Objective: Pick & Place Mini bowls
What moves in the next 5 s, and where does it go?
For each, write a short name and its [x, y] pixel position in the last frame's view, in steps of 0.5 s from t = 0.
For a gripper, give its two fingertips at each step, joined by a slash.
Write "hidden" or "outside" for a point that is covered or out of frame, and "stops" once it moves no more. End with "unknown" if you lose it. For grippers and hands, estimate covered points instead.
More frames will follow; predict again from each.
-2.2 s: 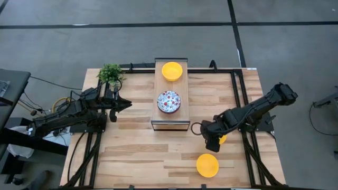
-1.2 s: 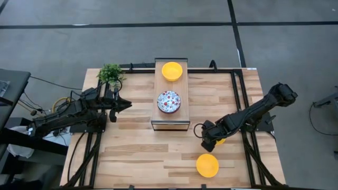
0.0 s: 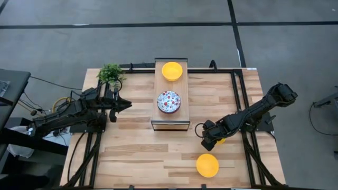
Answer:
yellow mini bowl: [216, 135] [217, 134] [218, 133] [218, 133] [217, 131] [217, 128] hidden hidden hidden hidden [175, 68]
robot's right gripper: [209, 141]/[210, 139] [210, 140]/[212, 139] [211, 139]/[211, 139] [211, 139]/[211, 139] [209, 138]/[209, 138] [206, 130]/[206, 130] [201, 108]/[201, 108] [195, 78]/[195, 78] [177, 70]/[177, 70] [172, 75]/[172, 75] [173, 73]/[173, 73]

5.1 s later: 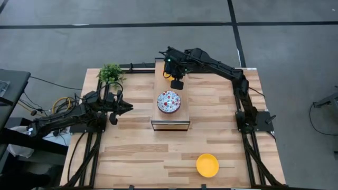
yellow mini bowl: [175, 68] [174, 69] [175, 71] [174, 72] [174, 73] [174, 73] [174, 73] [173, 74] [172, 74] stops
robot's right gripper: [173, 74]/[173, 74] [173, 77]/[173, 77] [175, 78]/[175, 78] [174, 81]/[174, 81] [175, 80]/[174, 79] [177, 78]/[177, 75] [188, 73]/[188, 72] [186, 73]/[186, 73] [183, 74]/[183, 74] [182, 74]/[182, 74] [189, 71]/[189, 71]

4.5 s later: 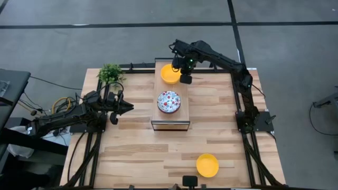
yellow mini bowl: [208, 165] [208, 165] [208, 165] [208, 165] [208, 165] [208, 165] [208, 165] [208, 165] [208, 165] [208, 165] [209, 157]
robot's left gripper: [134, 106]/[134, 108] [134, 106]/[134, 108] [134, 109]/[133, 111] [134, 109]/[133, 111] [132, 115]/[131, 117] stops
robot's right gripper: [182, 74]/[182, 74] [189, 71]/[189, 71] [198, 88]/[198, 87] [210, 126]/[210, 126] [209, 156]/[209, 156] [205, 176]/[205, 175] [211, 180]/[211, 175] [209, 180]/[209, 174] [209, 182]/[208, 176] [207, 183]/[206, 176] [208, 179]/[208, 178]

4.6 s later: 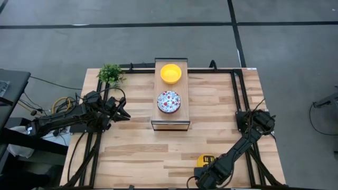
yellow mini bowl: [208, 165] [209, 155] [211, 146] [212, 132] [205, 101] [192, 74] [177, 62] [172, 62] [172, 67] [171, 71] [171, 73]
robot's right gripper: [207, 182]/[206, 176] [208, 177]/[208, 176] [206, 164]/[206, 164] [212, 144]/[212, 144] [204, 116]/[204, 116] [196, 85]/[196, 85] [181, 72]/[181, 72] [174, 74]/[174, 74] [174, 79]/[174, 79] stops

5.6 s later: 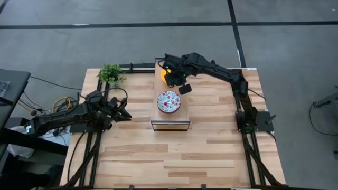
robot's left gripper: [132, 118]/[131, 120] [132, 118]/[131, 120] [132, 118]/[131, 120] [131, 120]/[129, 122] [130, 119]/[129, 121] [130, 119]/[129, 121] [126, 117]/[125, 119] [123, 115]/[121, 117] [126, 121]/[124, 123] [132, 117]/[131, 119] [131, 117]/[130, 119]
robot's right gripper: [175, 81]/[174, 79] [176, 75]/[175, 72] [193, 66]/[193, 66] [196, 67]/[196, 67] [188, 85]/[188, 85] [200, 89]/[200, 89] [210, 94]/[210, 94] [217, 95]/[217, 95] [218, 92]/[218, 92] [211, 100]/[211, 100] [214, 95]/[214, 95]

